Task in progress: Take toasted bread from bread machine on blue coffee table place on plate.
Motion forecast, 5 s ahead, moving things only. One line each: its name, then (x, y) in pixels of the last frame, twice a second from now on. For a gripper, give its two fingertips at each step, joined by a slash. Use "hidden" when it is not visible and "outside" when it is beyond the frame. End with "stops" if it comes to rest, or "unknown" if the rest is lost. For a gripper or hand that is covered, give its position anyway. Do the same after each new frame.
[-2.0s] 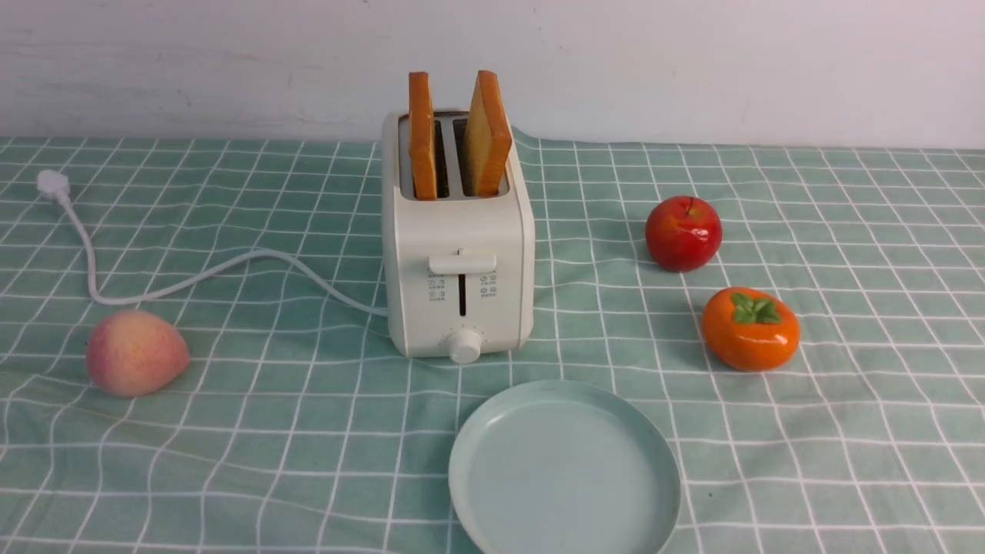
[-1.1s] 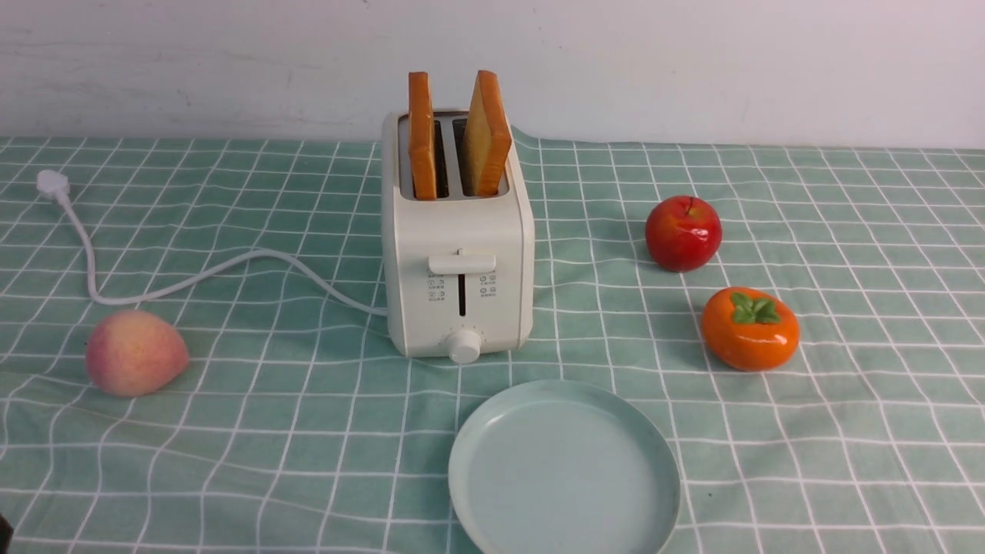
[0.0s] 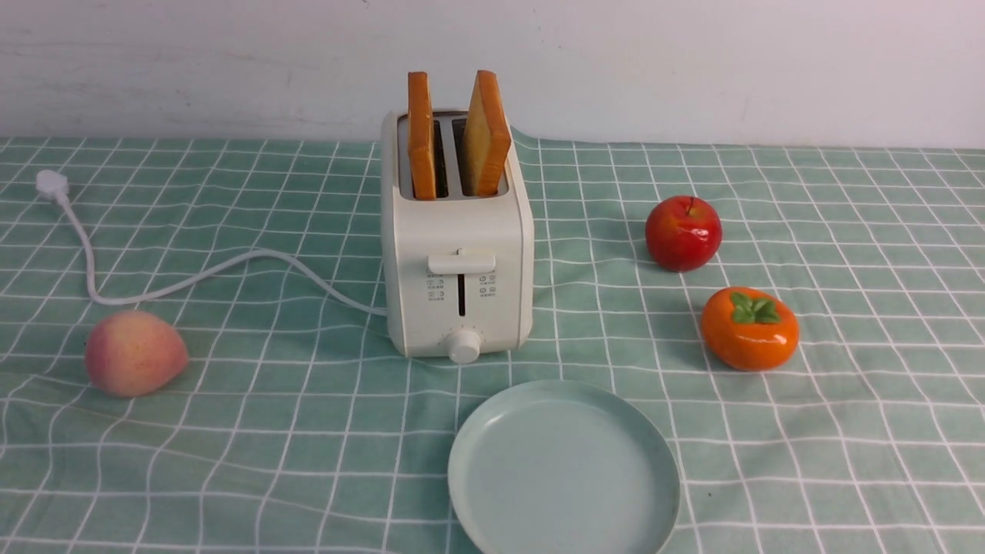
toasted bread slice: (488, 146) (488, 146) (488, 146) (488, 146) (483, 114) (583, 115) (629, 356) (503, 453) (512, 468) stops
toasted bread slice: (422, 146) (422, 146) (422, 146) (422, 146) (422, 146) (422, 146) (422, 146) (422, 146) (422, 146) (422, 146) (451, 148)
robot's left gripper: outside outside (212, 415)/(248, 403) (213, 349)/(249, 339) (213, 337)/(248, 326) (191, 198)/(228, 186) (194, 213)/(231, 202) (200, 260)/(237, 252) (227, 222)/(279, 220) (350, 135)/(429, 125) (405, 154)/(463, 147)
robot's right gripper: outside outside (592, 188)/(626, 192) (460, 118)/(512, 120) (486, 125)/(499, 125) outside (634, 347)/(647, 351) (549, 427)/(568, 438) (700, 234)/(733, 257) (774, 260)/(827, 223) (751, 306)/(805, 255)

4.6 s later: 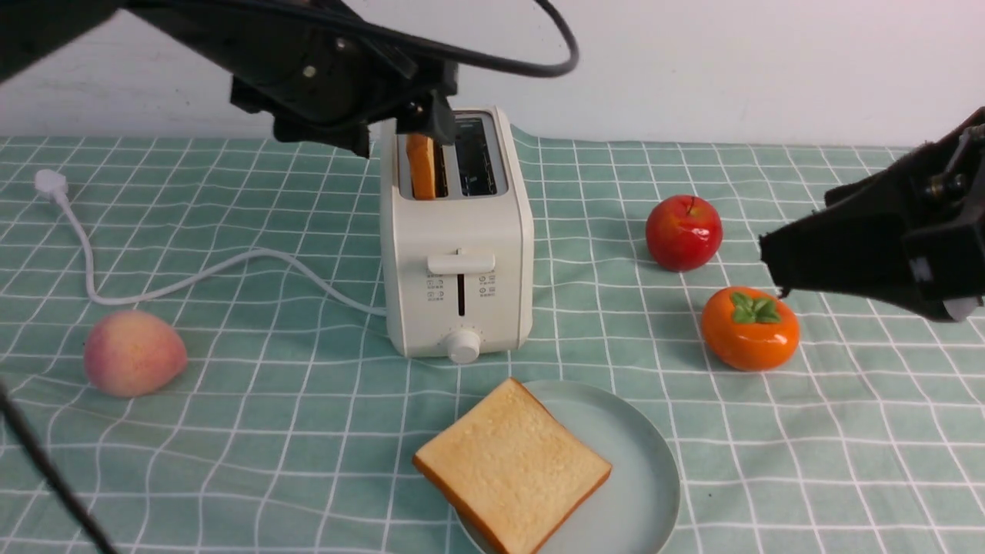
toasted bread slice: (422, 146) (458, 148) (494, 150) (531, 244) (563, 449) (556, 462) stops
robot's left gripper: (374, 141)/(451, 133) (409, 155)/(459, 149) outside (526, 310)/(536, 309) (512, 432)/(535, 424) (370, 394)/(450, 391) (326, 354)/(359, 351) (117, 550)/(117, 550) outside outside outside
robot's right gripper: (771, 260)/(827, 220) (754, 315)/(808, 263) (750, 299)/(805, 248) (748, 326)/(800, 274) (756, 346)/(807, 293) (753, 349)/(804, 297) (956, 304)/outside outside outside stops

